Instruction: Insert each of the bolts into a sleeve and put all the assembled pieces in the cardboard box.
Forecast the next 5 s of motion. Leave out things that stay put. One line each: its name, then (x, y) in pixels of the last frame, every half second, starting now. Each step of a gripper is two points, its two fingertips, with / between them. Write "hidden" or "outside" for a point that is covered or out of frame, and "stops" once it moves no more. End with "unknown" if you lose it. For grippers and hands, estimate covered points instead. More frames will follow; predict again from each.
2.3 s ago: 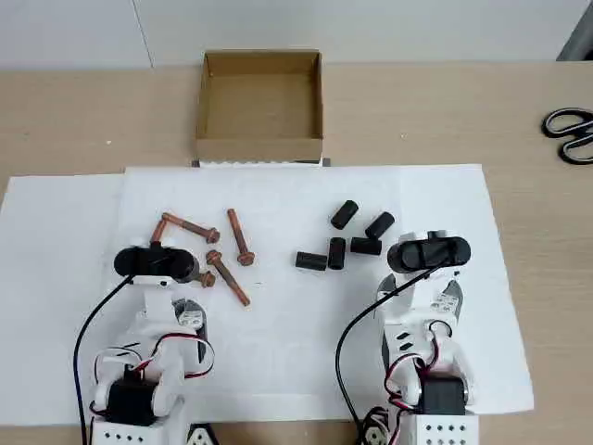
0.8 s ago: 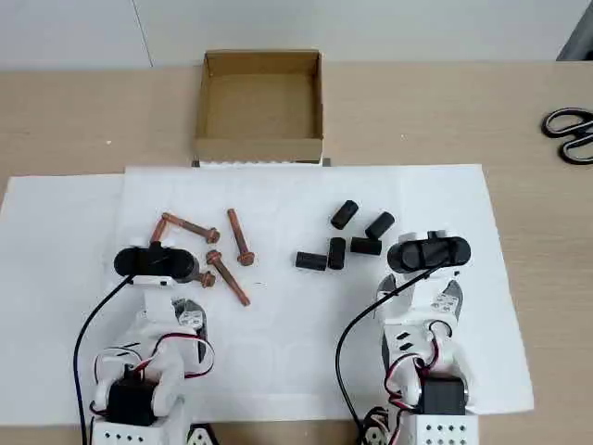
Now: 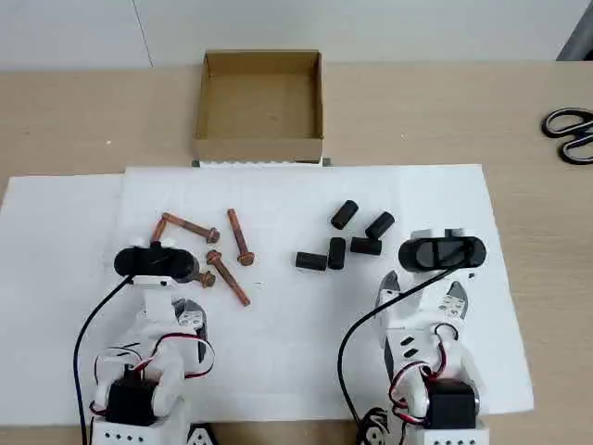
left gripper: (181, 299)/(188, 299) (181, 299)/(188, 299) (181, 299)/(188, 299) (181, 299)/(188, 299) (181, 299)/(188, 299) (181, 299)/(189, 299) (176, 275)/(183, 275) (158, 231)/(167, 230) (123, 227)/(132, 227) (115, 238)/(123, 238) (120, 215)/(131, 215)
right gripper: (393, 271)/(456, 281) (393, 272)/(459, 277) (394, 277)/(460, 283) (394, 277)/(460, 283) (394, 277)/(460, 283) (394, 277)/(460, 283) (399, 271)/(467, 277) (411, 269)/(486, 275) (426, 282)/(505, 292) (417, 270)/(493, 283) (415, 266)/(482, 274)

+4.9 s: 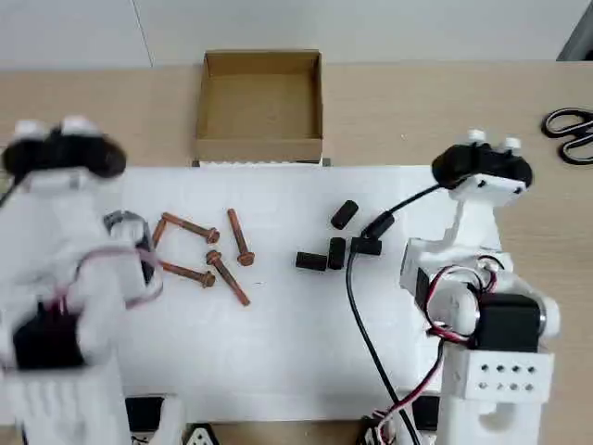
left gripper: (117, 212)/(128, 212) (132, 228)/(144, 228) (145, 248)/(156, 249) (147, 254)/(158, 255) (149, 258)/(160, 260) stops
right gripper: (415, 261)/(482, 273) (417, 283)/(482, 281) (389, 281)/(447, 268) (377, 261)/(431, 250) (363, 243)/(415, 235) (345, 232)/(398, 234) (327, 241)/(378, 242) (311, 243)/(362, 242) (305, 245)/(356, 244) (322, 249)/(371, 249) (323, 246)/(371, 245)

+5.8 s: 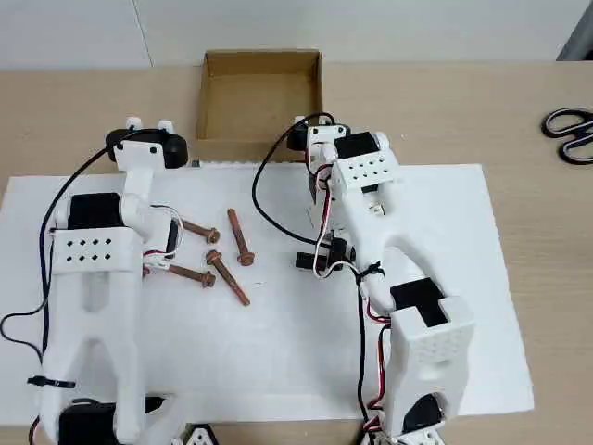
black sleeve: (336, 253) (336, 253) (336, 253) (337, 255) (337, 255) (341, 250) (355, 238) (403, 236) (419, 255) (417, 275) (416, 277)
black sleeve: (311, 261) (311, 261) (311, 261) (311, 261) (305, 284) stops
black sleeve: (366, 250) (366, 250) (368, 254) (374, 257) (374, 261) (374, 261) hidden (372, 259) stops
left gripper: (149, 258)/(160, 260) (149, 258)/(160, 260) (154, 270)/(165, 272) (154, 270)/(165, 272) (154, 270)/(165, 272) (154, 269)/(165, 271) (154, 262)/(165, 264) (159, 242)/(170, 243) (172, 239)/(183, 241) (174, 232)/(185, 234) (174, 223)/(181, 232)
right gripper: (324, 242)/(372, 240) (324, 242)/(372, 240) (312, 248)/(360, 240) (316, 253)/(359, 248) (326, 256)/(347, 251) (331, 251)/(350, 247) (345, 238)/(364, 234) (392, 234)/(413, 233) (409, 252)/(429, 255) (407, 272)/(427, 275) (406, 274)/(426, 277)

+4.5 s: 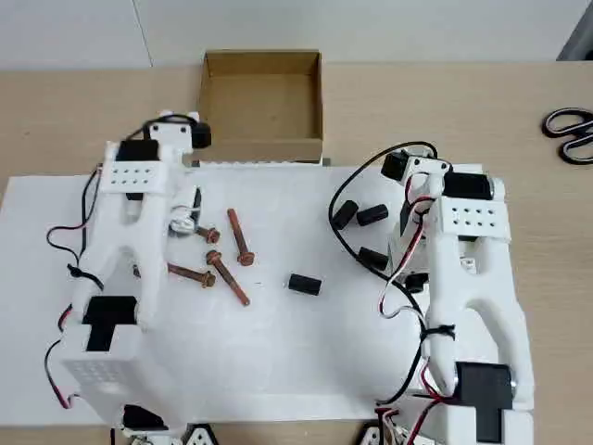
rusty bolt: (191, 227) (191, 227) (191, 227) (191, 227) (193, 225) (196, 222) (196, 222) (195, 221) (197, 218) (201, 207) (205, 190)
black sleeve: (417, 275) (416, 277) (416, 279) (417, 281) (426, 283) (435, 284) (439, 285) (439, 285) (439, 285) (437, 283) (436, 278)
left gripper: (174, 232)/(185, 234) (174, 223)/(181, 232) (174, 215)/(176, 230) (175, 208)/(174, 229) (184, 211)/(182, 231) (192, 213)/(190, 234) (196, 211)/(193, 230) (195, 210)/(194, 228) (199, 213)/(198, 224) (203, 202)/(202, 213) (206, 184)/(208, 193)
right gripper: (407, 272)/(427, 275) (406, 274)/(426, 277) (405, 276)/(426, 279) (407, 277)/(427, 281) (416, 278)/(436, 283) (425, 280)/(446, 285) (429, 280)/(449, 286) (429, 280)/(449, 286) (429, 280)/(449, 286) (426, 278)/(447, 283) (425, 275)/(446, 279)

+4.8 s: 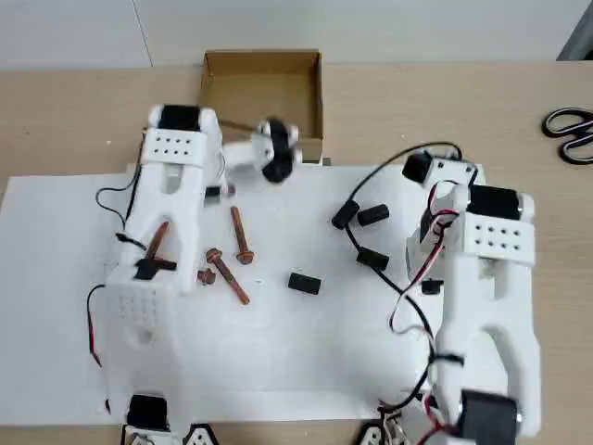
rusty bolt: (204, 193) (206, 187) (208, 180) (214, 211) (220, 240) (236, 256) (249, 265) (262, 274) (271, 291) (278, 306) (286, 309)
black sleeve: (433, 280) (440, 275) (447, 271) (415, 277) (352, 296) (321, 305) (305, 310) (289, 314) hidden hidden hidden
left gripper: (207, 187)/(207, 198) (204, 179)/(210, 184) (202, 170)/(214, 171) (203, 197)/(219, 191) (205, 225)/(221, 216) (220, 241)/(238, 233) (235, 251)/(253, 244) (249, 260)/(268, 254) (257, 277)/(277, 273) (262, 291)/(282, 290) (259, 284)/(275, 287)
right gripper: (423, 276)/(443, 280) (429, 273)/(451, 277) (436, 270)/(458, 274) (400, 273)/(427, 273) (337, 294)/(364, 286) (309, 308)/(330, 294) (292, 313)/(315, 299) (275, 318)/(299, 303) (273, 321)/(297, 305) (276, 322)/(300, 306) (278, 315)/(303, 302)

